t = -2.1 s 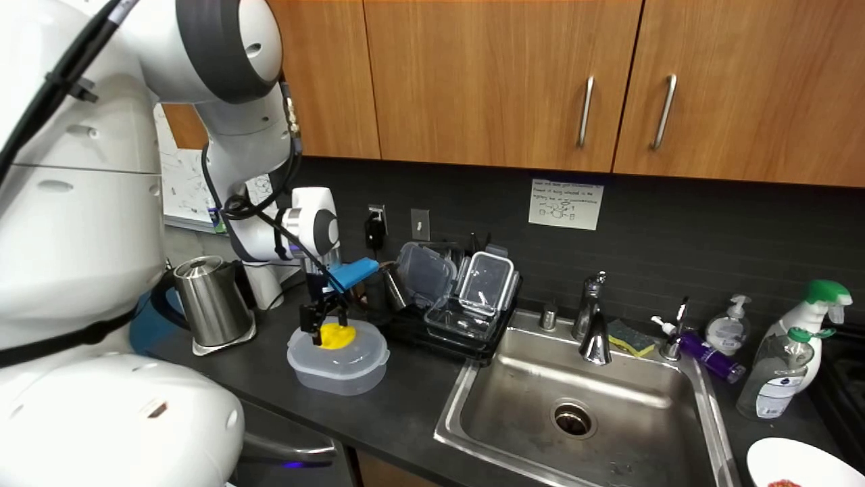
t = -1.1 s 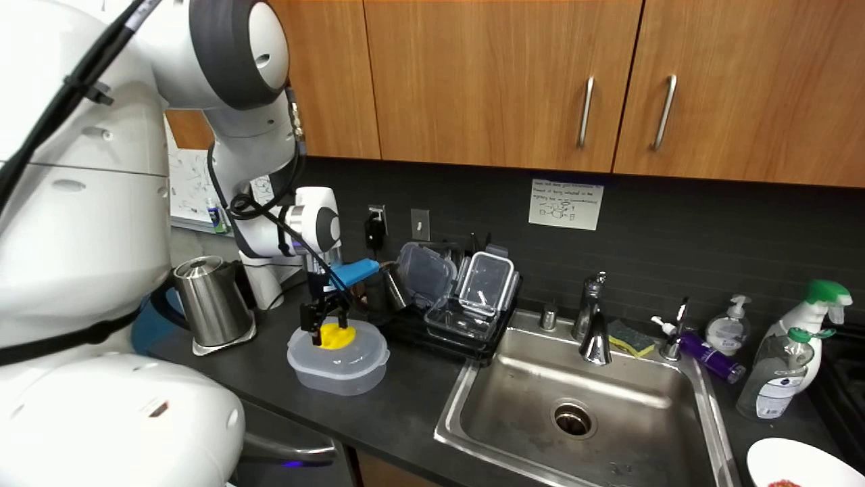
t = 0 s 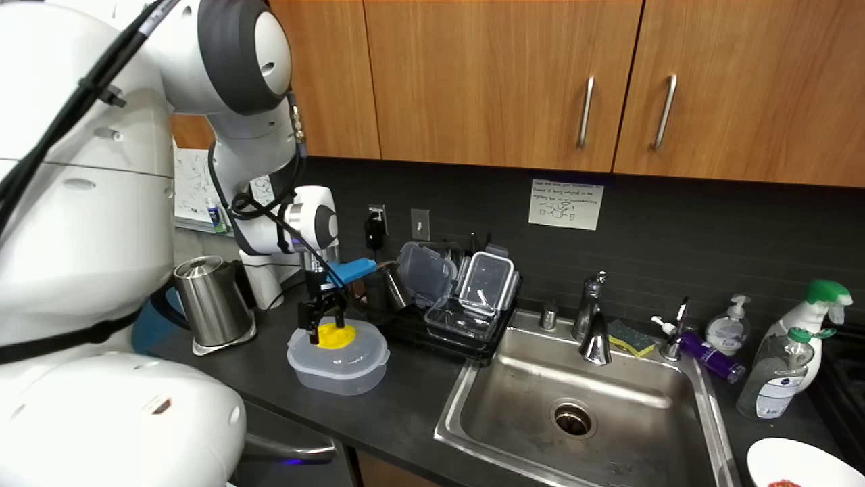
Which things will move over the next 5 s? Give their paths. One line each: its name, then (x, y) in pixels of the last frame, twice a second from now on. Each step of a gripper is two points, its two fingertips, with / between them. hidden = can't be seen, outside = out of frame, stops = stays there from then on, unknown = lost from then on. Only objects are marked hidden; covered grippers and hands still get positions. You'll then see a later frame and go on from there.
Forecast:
gripper: (340, 327)/(317, 342) (341, 329)/(318, 344) (342, 329)/(319, 343) (342, 329)/(319, 342) (341, 328)/(318, 342) (336, 328)/(314, 342) (334, 328)/(312, 342) (340, 329)/(317, 343) (344, 328)/(321, 343) (344, 328)/(334, 335) (343, 332)/(343, 332)

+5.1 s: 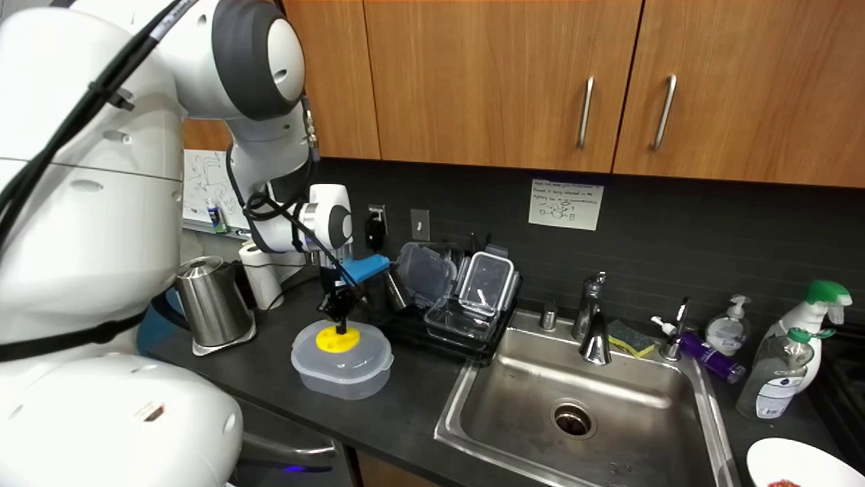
gripper: (343, 332)/(342, 332) (344, 330)/(336, 335) (351, 322)/(332, 336) (364, 314)/(348, 334) (368, 312)/(351, 332) (368, 312)/(351, 332) (368, 313)/(350, 333) (368, 315)/(349, 335) (363, 324)/(343, 343) stops

